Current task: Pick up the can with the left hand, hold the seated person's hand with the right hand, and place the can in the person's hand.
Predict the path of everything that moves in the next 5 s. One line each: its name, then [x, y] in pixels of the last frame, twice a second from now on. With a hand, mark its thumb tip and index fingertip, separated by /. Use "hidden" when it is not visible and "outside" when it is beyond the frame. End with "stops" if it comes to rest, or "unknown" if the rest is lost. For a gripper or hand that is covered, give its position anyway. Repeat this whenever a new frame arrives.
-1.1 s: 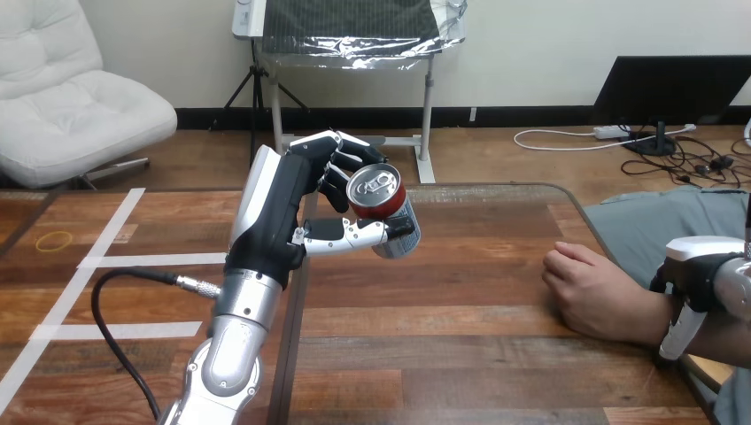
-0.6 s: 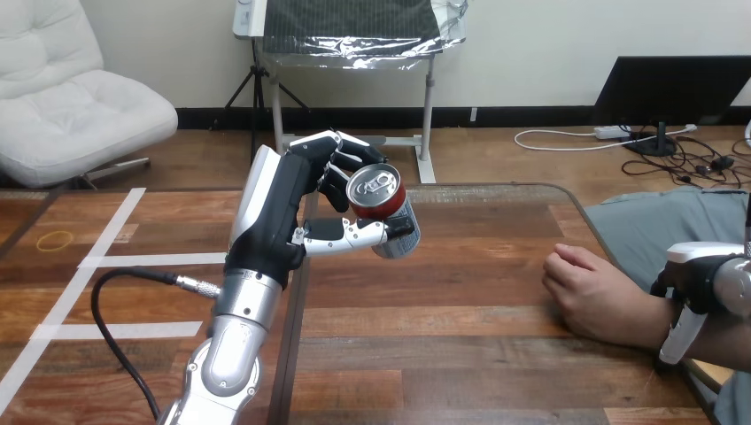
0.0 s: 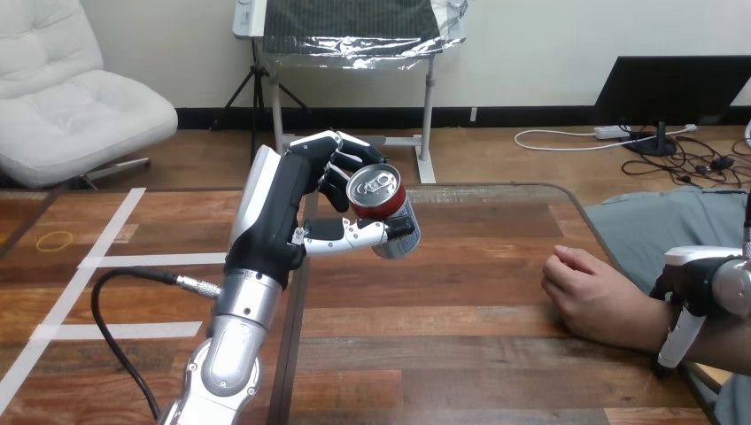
red and silver can: [384, 211] [385, 212] [386, 214] [386, 215] [388, 217] [389, 220] [392, 224] [401, 228] [415, 232] [445, 241] [478, 244]
left robot hand: [413, 229]/[387, 161] [414, 230]/[388, 162] [416, 231]/[390, 163] [417, 233]/[391, 163] [417, 234]/[392, 165] [418, 236]/[394, 168] [421, 239]/[396, 173] [430, 243]/[405, 177] [445, 247]/[421, 182] [474, 255]/[454, 189] [513, 258]/[492, 190]
right robot hand: [661, 375]/[651, 296] [663, 376]/[657, 297] [661, 375]/[657, 296] [659, 374]/[657, 295] [655, 373]/[654, 295] [652, 375]/[651, 297] [649, 376]/[647, 300] [643, 369]/[639, 294] [634, 356]/[628, 282] [620, 340]/[617, 259] [604, 332]/[597, 251]
human hand: [555, 248]/[546, 265] [555, 248]/[546, 265] [556, 248]/[546, 265] [555, 248]/[545, 266] [552, 248]/[543, 267] [549, 251]/[540, 268] [541, 255]/[527, 267] [526, 254]/[502, 272] [509, 244]/[472, 282] [488, 227]/[449, 295] [483, 234]/[427, 286]

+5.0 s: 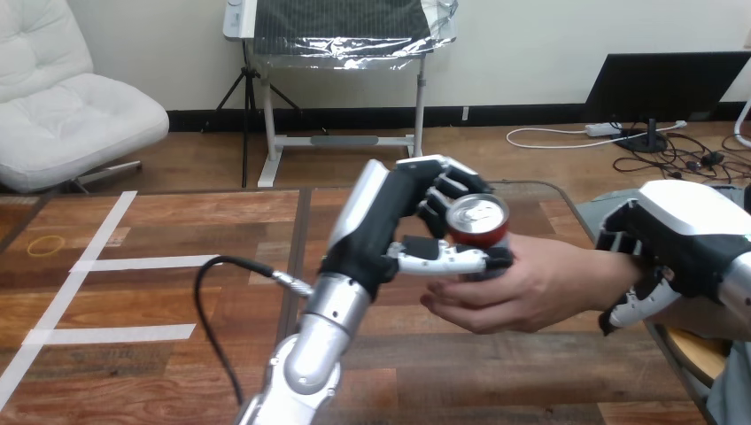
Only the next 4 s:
red and silver can: [478, 244] [490, 240] [501, 241] [511, 243] [519, 247] [526, 251] [529, 248] [532, 244] [537, 245]
left robot hand: [513, 258]/[492, 190] [525, 254]/[504, 185] [538, 257]/[516, 186] [549, 261]/[526, 189] [557, 267]/[535, 194] [560, 272]/[547, 195] [560, 278]/[550, 189] [536, 277]/[524, 180] [492, 263]/[480, 165]
right robot hand: [604, 332]/[597, 251] [601, 336]/[592, 252] [604, 340]/[594, 258] [608, 345]/[596, 262] [615, 352]/[598, 266] [620, 363]/[594, 263] [625, 367]/[594, 251] [632, 367]/[601, 244] [636, 367]/[609, 243]
human hand: [483, 234]/[427, 286] [483, 233]/[443, 272] [493, 236]/[456, 272] [501, 239]/[467, 273] [508, 244]/[473, 278] [514, 249]/[478, 283] [517, 251]/[485, 271] [519, 250]/[490, 258] [524, 251]/[491, 257]

